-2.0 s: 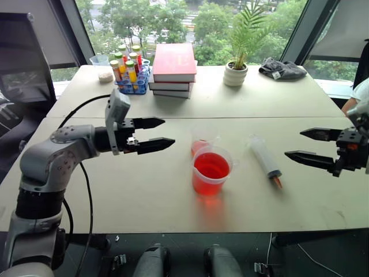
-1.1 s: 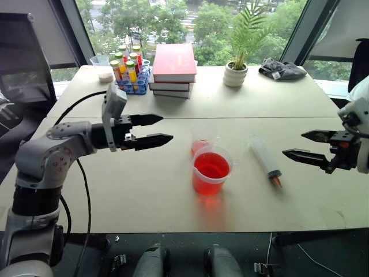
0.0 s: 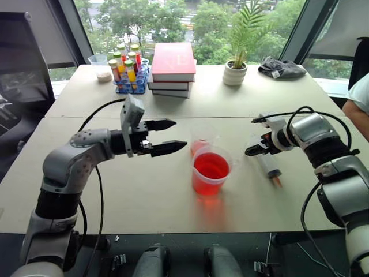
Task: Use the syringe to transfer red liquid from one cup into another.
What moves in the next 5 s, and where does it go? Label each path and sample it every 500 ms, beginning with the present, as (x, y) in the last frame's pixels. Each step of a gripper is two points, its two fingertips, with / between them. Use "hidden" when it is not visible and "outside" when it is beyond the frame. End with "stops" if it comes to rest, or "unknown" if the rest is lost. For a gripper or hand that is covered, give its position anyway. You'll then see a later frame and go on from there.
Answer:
clear syringe with orange tip: (265, 159) (268, 150) (253, 72) (220, 130) (216, 138) (217, 138) (218, 138) (219, 136) (220, 131) (220, 125) (215, 116)
left gripper: (187, 143)/(177, 123) (188, 142)/(176, 122) (187, 125)/(178, 106) (198, 121)/(194, 97) (216, 127)/(213, 102) (223, 123)/(221, 105) (229, 115)/(226, 107) (231, 110)/(228, 103) (229, 105)/(226, 95) (224, 103)/(221, 83) (218, 97)/(212, 77)
right gripper: (245, 153)/(261, 143) (248, 144)/(261, 137) (240, 58)/(268, 52) (210, 120)/(229, 115) (206, 133)/(224, 125) (206, 132)/(225, 124) (206, 130)/(226, 124) (206, 129)/(226, 123) (207, 127)/(227, 121) (207, 123)/(227, 117) (203, 114)/(221, 107)

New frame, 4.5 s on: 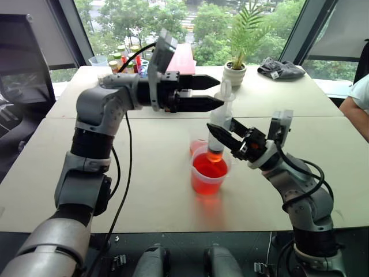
clear syringe with orange tip: (220, 125) (215, 116) (209, 107) (206, 103) (206, 106) (207, 107) (207, 108) (206, 110) (206, 109) (209, 97) (236, 125)
left gripper: (224, 103)/(221, 83) (218, 97)/(212, 77) (211, 91)/(203, 71) (214, 86)/(205, 66) (220, 84)/(211, 72) (217, 77)/(214, 74) (216, 81)/(213, 77) (212, 88)/(209, 85) (212, 89)/(209, 84) (189, 95)/(180, 81) (187, 111)/(178, 97)
right gripper: (207, 123)/(227, 117) (203, 114)/(221, 107) (199, 104)/(215, 98) (195, 100)/(211, 94) (195, 104)/(211, 97) (196, 105)/(213, 98) (196, 104)/(213, 96) (196, 102)/(213, 95) (195, 100)/(213, 93) (199, 88)/(217, 82) (223, 116)/(239, 110)

